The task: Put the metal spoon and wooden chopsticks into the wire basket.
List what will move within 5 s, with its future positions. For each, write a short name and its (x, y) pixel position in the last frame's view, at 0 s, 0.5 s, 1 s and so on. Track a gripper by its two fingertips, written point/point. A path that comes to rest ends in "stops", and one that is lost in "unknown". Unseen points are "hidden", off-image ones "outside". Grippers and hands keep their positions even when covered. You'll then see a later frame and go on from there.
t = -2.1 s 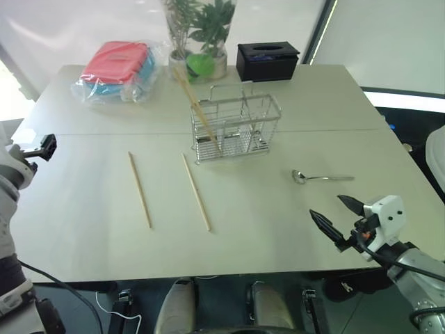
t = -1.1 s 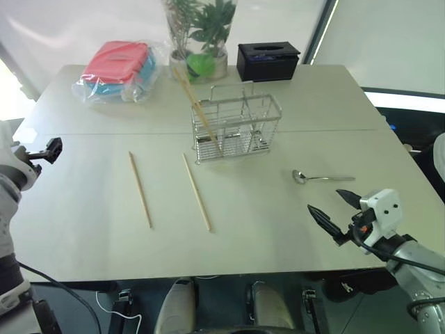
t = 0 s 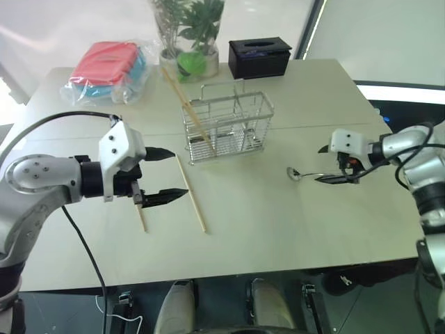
metal spoon: (317, 175) (317, 175) (315, 179) (297, 127) (274, 38) (257, 80) (246, 113) (247, 112) (248, 112) (251, 112) (255, 113)
left gripper: (188, 191)/(176, 154) (193, 196)/(180, 159) (194, 194)/(182, 157) (193, 181)/(179, 145) (192, 163)/(175, 129) (191, 157)/(173, 124) (185, 152)/(165, 120) (157, 145)/(129, 123) (137, 156)/(105, 148) (139, 162)/(107, 161) (140, 159)/(120, 158)
right gripper: (314, 180)/(318, 152) (306, 186)/(308, 162) (301, 182)/(302, 174) (288, 123)/(288, 119) (272, 25)/(271, 20) (251, 64)/(260, 59) (242, 103)/(259, 93) (272, 142)/(282, 110) (268, 181)/(278, 148) (261, 198)/(273, 167) (260, 197)/(273, 168)

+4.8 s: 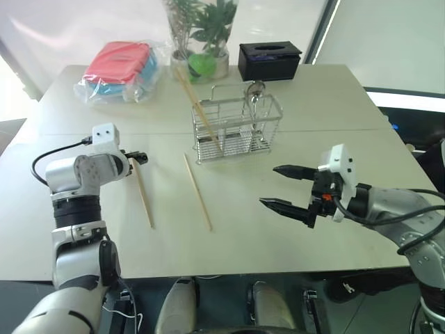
wooden chopstick: (142, 190) (128, 195) (106, 125) (164, 72) (204, 66) (214, 86) (217, 110) (220, 110) (217, 110) (218, 109) (221, 109)
left gripper: (146, 157)/(115, 156) (131, 161)/(126, 161) (95, 86)/(90, 87) (159, 25)/(154, 25) (207, 24)/(203, 23) (223, 47)/(218, 45) (208, 24)/(175, 13) (165, 118)/(132, 111) (182, 149)/(152, 143) (195, 160)/(165, 155) (200, 165)/(174, 160)
right gripper: (259, 199)/(273, 169) (260, 195)/(275, 166) (266, 193)/(282, 164) (268, 188)/(287, 163) (269, 185)/(291, 162) (273, 175)/(296, 154) (270, 168)/(293, 148) (264, 173)/(285, 154) (260, 174)/(280, 154) (259, 171)/(281, 152) (257, 170)/(280, 152)

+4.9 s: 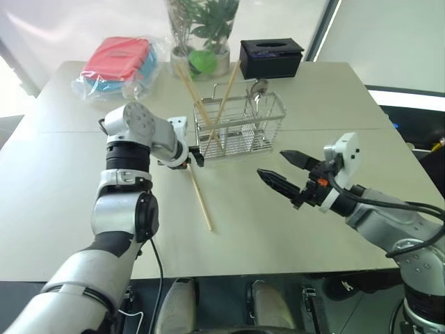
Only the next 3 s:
wooden chopstick: (198, 191) (184, 196) (157, 163) (169, 62) (200, 38) (213, 80) (206, 98)
left gripper: (202, 165)/(173, 160) (189, 163)/(178, 161) (152, 130)/(147, 130) (152, 44)/(147, 43) (188, 0)/(184, 0) (212, 29)/(206, 28) (195, 35)/(173, 24)
right gripper: (257, 170)/(280, 152) (258, 169)/(281, 151) (262, 168)/(285, 150) (265, 166)/(288, 147) (270, 165)/(294, 147) (273, 162)/(298, 145) (281, 155)/(306, 137)

